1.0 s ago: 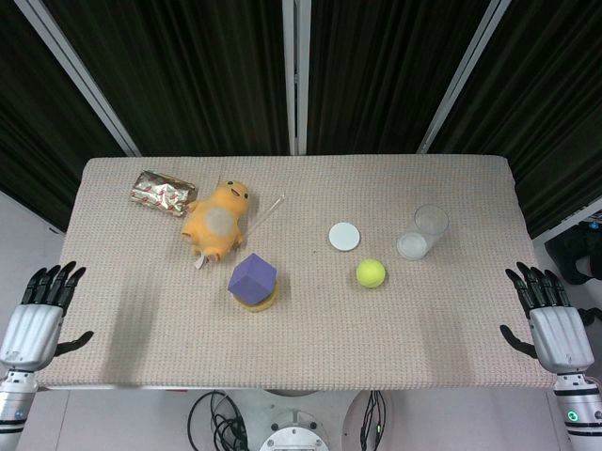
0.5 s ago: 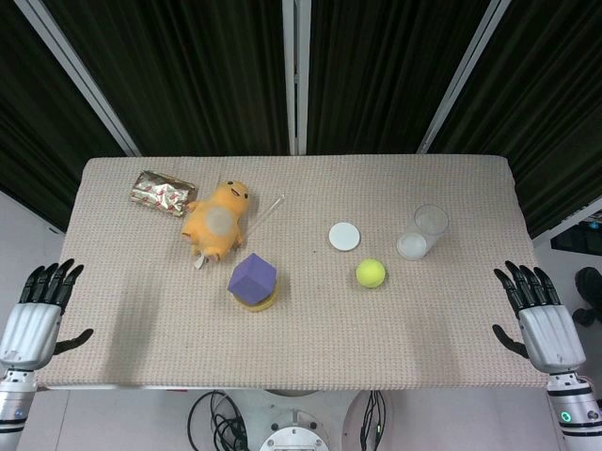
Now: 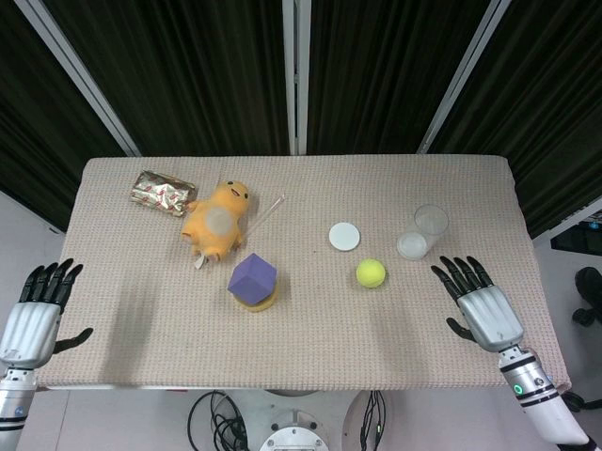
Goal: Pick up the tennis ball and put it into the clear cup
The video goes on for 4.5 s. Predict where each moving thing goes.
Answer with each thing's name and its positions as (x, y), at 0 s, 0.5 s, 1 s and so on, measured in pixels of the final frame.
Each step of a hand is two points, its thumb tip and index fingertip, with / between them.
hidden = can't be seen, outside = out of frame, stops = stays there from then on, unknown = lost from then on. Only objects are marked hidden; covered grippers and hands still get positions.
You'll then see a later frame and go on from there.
yellow tennis ball: (371, 273) (371, 273) (371, 273) (369, 271) (374, 251) (417, 210) (443, 214) (440, 218) (424, 229) (415, 241)
right robot hand: (448, 319)/(432, 267) (401, 306)/(378, 260) (381, 296)/(361, 258) (372, 286)/(357, 258) (376, 267)/(363, 236) (418, 230)/(409, 192) (441, 231)/(437, 196) (438, 235)/(434, 200) (444, 238)/(443, 189) (457, 238)/(459, 180)

